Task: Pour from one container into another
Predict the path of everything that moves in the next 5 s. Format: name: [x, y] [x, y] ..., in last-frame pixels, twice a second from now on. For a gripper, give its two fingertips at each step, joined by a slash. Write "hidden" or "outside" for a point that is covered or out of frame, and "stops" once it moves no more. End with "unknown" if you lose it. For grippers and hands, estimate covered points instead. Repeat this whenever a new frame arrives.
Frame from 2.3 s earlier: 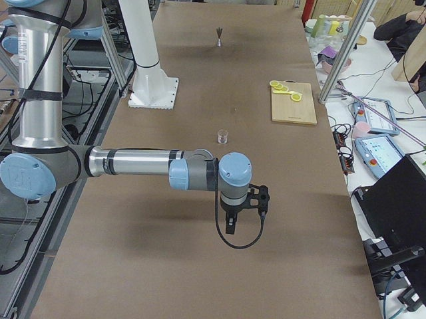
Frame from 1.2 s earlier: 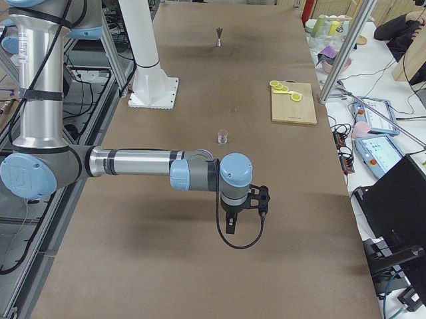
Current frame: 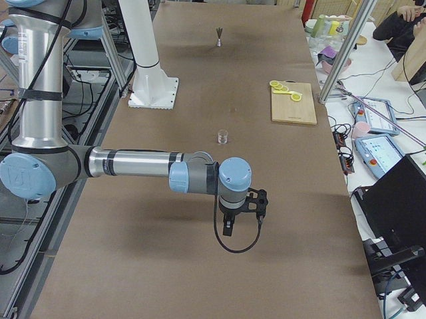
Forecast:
robot's left gripper: outside outside outside outside outside outside outside/[230, 2] outside/[225, 4] [229, 3]/[224, 9] [232, 11]/[224, 16] [231, 11]/[221, 16]
robot's right gripper: [231, 206]/[228, 230] [231, 207]/[228, 231] [235, 201]/[233, 225] [241, 193]/[240, 217] [242, 159]/[250, 181] [235, 160]/[248, 178] [237, 166]/[252, 181] [240, 157]/[257, 166] [233, 152]/[252, 156] [226, 148]/[245, 151] [227, 148]/[243, 150]

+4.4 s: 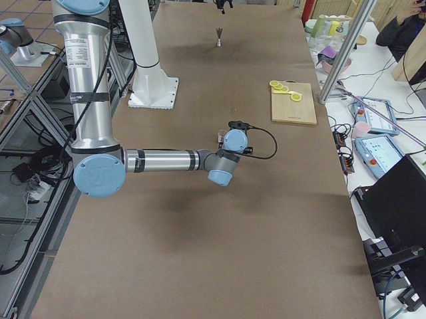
robot's left gripper: [231, 10]/[224, 15] [231, 11]/[221, 17] [229, 13]/[219, 19] [226, 15]/[216, 21] [221, 14]/[210, 19] [222, 14]/[212, 18] [222, 13]/[213, 17] [221, 15]/[214, 20] [222, 15]/[216, 22] stops
robot's right gripper: [227, 149]/[246, 152] [227, 148]/[243, 150] [225, 146]/[243, 147] [220, 142]/[238, 142] [216, 144]/[233, 143] [216, 142]/[233, 141] [218, 140]/[234, 139] [217, 139]/[234, 137] stops

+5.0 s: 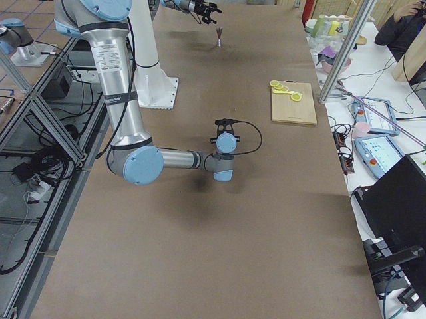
robot's left gripper: [221, 14]/[217, 24] [222, 11]/[218, 23] [221, 12]/[218, 24] [220, 14]/[217, 27] [220, 17]/[217, 28] [218, 22]/[215, 30] [216, 25]/[213, 31] [215, 28]/[211, 34] [214, 30]/[210, 36] [213, 31]/[210, 38] [214, 33]/[211, 40]
robot's right gripper: [220, 139]/[231, 138] [221, 138]/[230, 138] [222, 137]/[231, 137] [227, 135]/[236, 135] [235, 127]/[244, 127] [245, 118]/[255, 118] [248, 104]/[257, 105] [247, 99]/[256, 99] [245, 99]/[255, 98] [244, 103]/[254, 102] [245, 105]/[254, 104]

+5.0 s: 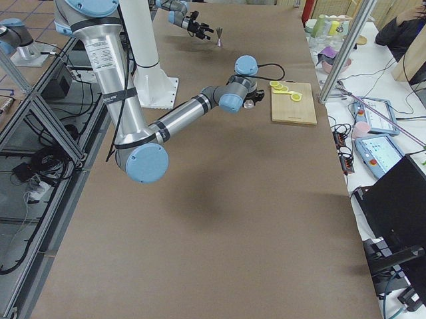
small clear glass cup: [249, 102] [248, 99] [248, 97] [247, 95] [246, 94] [245, 94] [245, 93] [245, 92] stops
metal jigger: [219, 37] [219, 37] [219, 37] [219, 37] [219, 37] [219, 37] [220, 41] [222, 44] [225, 44] [226, 45] [227, 48]
robot's left gripper: [214, 33]/[211, 40] [217, 34]/[215, 41] [220, 34]/[219, 41] [222, 36]/[221, 41] [223, 37]/[222, 39] [222, 39]/[222, 40] [222, 46]/[221, 48] [225, 46]/[225, 48] [229, 45]/[228, 47] [229, 46]/[228, 48] [229, 48]/[228, 50]
robot's right gripper: [244, 106]/[254, 104] [245, 103]/[255, 102] [244, 100]/[254, 99] [242, 99]/[252, 99] [241, 97]/[251, 98] [241, 97]/[250, 97] [241, 96]/[251, 96] stops

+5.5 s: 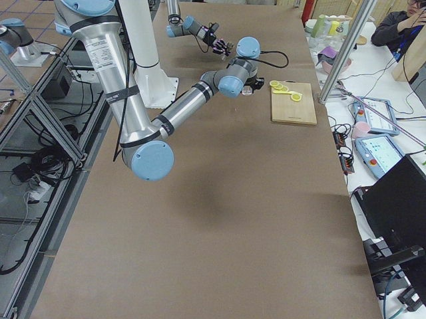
small clear glass cup: [247, 88] [247, 88] [246, 87] [245, 84] [243, 81] [242, 78] [242, 77] [242, 75] [244, 74] stops
metal jigger: [227, 51] [230, 55] [232, 58] hidden hidden hidden hidden [237, 73] [238, 75] stops
robot's left gripper: [230, 54]/[229, 56] [234, 57]/[233, 59] [243, 60]/[242, 62] [248, 60]/[247, 63] [250, 65]/[248, 68] [245, 73]/[243, 75] [244, 76]/[242, 79] [244, 77]/[242, 79] [244, 77]/[242, 80] [244, 79]/[243, 82] [243, 81]/[241, 83]
robot's right gripper: [242, 92]/[253, 92] [242, 91]/[252, 91] [242, 90]/[252, 90] [242, 90]/[252, 89] [240, 86]/[250, 86] [237, 82]/[247, 82] [234, 82]/[244, 81] [237, 80]/[247, 80] [240, 80]/[249, 80] [241, 79]/[251, 78] [243, 78]/[252, 77]

